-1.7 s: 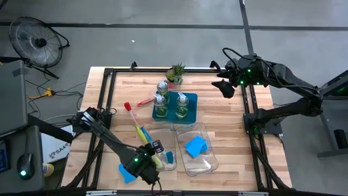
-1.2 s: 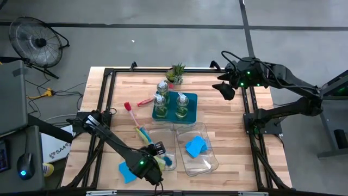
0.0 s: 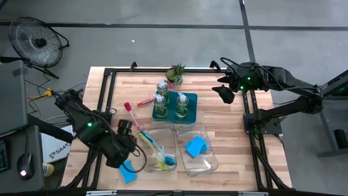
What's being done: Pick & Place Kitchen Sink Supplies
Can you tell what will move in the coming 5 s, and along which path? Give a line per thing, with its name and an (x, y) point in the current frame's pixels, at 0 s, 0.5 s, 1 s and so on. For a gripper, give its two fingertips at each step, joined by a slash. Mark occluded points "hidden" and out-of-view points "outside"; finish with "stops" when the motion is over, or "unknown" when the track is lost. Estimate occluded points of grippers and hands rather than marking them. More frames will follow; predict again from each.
robot's left gripper: (132, 139)/(129, 151) (128, 137)/(125, 149) (117, 149)/(118, 162) (122, 172)/(128, 180) (123, 171)/(130, 179) (125, 167)/(130, 177) (130, 166)/(123, 174) (126, 168)/(117, 174) (130, 167)/(119, 174) (133, 167)/(121, 172) (131, 167)/(123, 171)

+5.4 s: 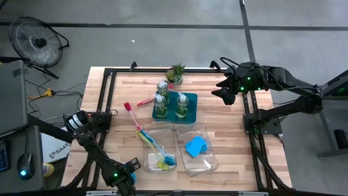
blue sponge: (128, 174) (129, 173) (134, 173) (138, 173) (153, 156) (170, 135) (180, 121) (181, 117) (181, 114) stops
robot's left gripper: (129, 167)/(124, 170) (126, 167)/(124, 169) (124, 168)/(122, 170) (130, 169)/(128, 171) (159, 140)/(158, 143) (173, 122)/(172, 125) (176, 109)/(176, 111) (179, 106)/(179, 108) stops
robot's right gripper: (212, 93)/(216, 87) (212, 93)/(216, 87) (212, 94)/(216, 87) (212, 95)/(216, 88) (210, 93)/(216, 87) (207, 102)/(213, 96) (199, 120)/(205, 111) (186, 126)/(194, 115) (184, 119)/(191, 112) (186, 118)/(189, 114) (186, 118)/(187, 117)

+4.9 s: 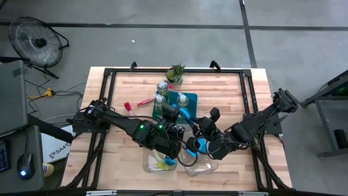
blue sponge: (181, 112) (181, 113) (181, 112) (182, 107) (183, 102) (184, 97) (196, 102) (209, 107) (218, 115) (214, 132) (203, 144)
robot's left gripper: (179, 107)/(179, 109) (180, 107)/(179, 110) (180, 105)/(178, 113) (174, 105)/(172, 112) (170, 105)/(168, 112) (152, 100)/(154, 109) (145, 99)/(147, 109) (143, 107)/(145, 117) (146, 117)/(146, 128) stops
robot's right gripper: (186, 118)/(188, 116) (186, 118)/(186, 118) (186, 117)/(186, 117) (185, 114)/(185, 114) (183, 113)/(183, 113) (190, 102)/(190, 102) (207, 91)/(207, 91) (218, 99)/(218, 99) (226, 114)/(226, 114) (221, 131)/(221, 131) (210, 143)/(210, 143)

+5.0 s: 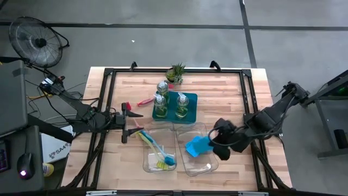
blue sponge: (203, 144) (191, 151) (193, 149) (195, 148) (195, 147) stops
robot's left gripper: (143, 117)/(144, 128) (144, 118)/(144, 129) (144, 118)/(144, 129) (144, 118)/(144, 129) (143, 117)/(144, 128) (143, 117)/(144, 128) (144, 117)/(144, 129) (144, 117)/(144, 129) (143, 116)/(144, 127) (141, 108)/(143, 119) (132, 100)/(136, 108)
robot's right gripper: (210, 143)/(210, 143) (196, 150)/(196, 150) (200, 146)/(200, 146) (200, 145)/(200, 145) (200, 143)/(200, 142) (199, 144)/(201, 142) (199, 142)/(201, 140) (205, 135)/(207, 133) (209, 119)/(211, 117) (212, 105)/(213, 103) (218, 95)/(220, 92)

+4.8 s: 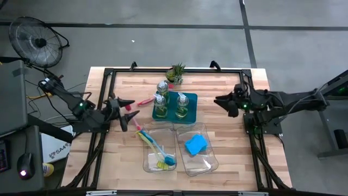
pink dish brush: (134, 118) (134, 118) (134, 118) (134, 118) (134, 118) (134, 118) (134, 118) (134, 118) (134, 120) (130, 122) (126, 120)
robot's left gripper: (135, 101)/(140, 111) (129, 101)/(134, 109) (127, 108)/(129, 118) (132, 113)/(127, 121) (133, 115)/(126, 122) (135, 114)/(128, 120) (138, 111)/(131, 117) (135, 114)/(127, 118) (133, 116)/(128, 118) (127, 116)/(125, 117) (122, 114)/(120, 115)
robot's right gripper: (213, 102)/(215, 99) (226, 86)/(228, 82) (228, 85)/(231, 81) (221, 90)/(224, 86) (220, 93)/(222, 89) stops

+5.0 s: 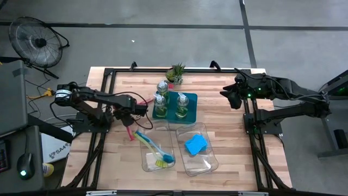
yellow-green dish brush: (152, 151) (152, 151) (154, 149) (152, 141) (152, 138) (152, 139) (153, 142) (153, 146) (153, 150) stops
pink dish brush: (126, 120) (121, 115) (130, 108) (132, 95) (130, 90) (131, 91) (133, 93) (133, 95) (130, 91) (137, 80) (152, 78)
robot's left gripper: (122, 114)/(120, 115) (118, 108)/(116, 109) (128, 103)/(126, 104) (129, 90)/(127, 91) (128, 81)/(126, 82) (128, 77)/(127, 79) (131, 81)/(129, 83) (134, 91)/(132, 91) (134, 82)/(132, 83) (131, 69)/(130, 71) (157, 70)/(156, 73)

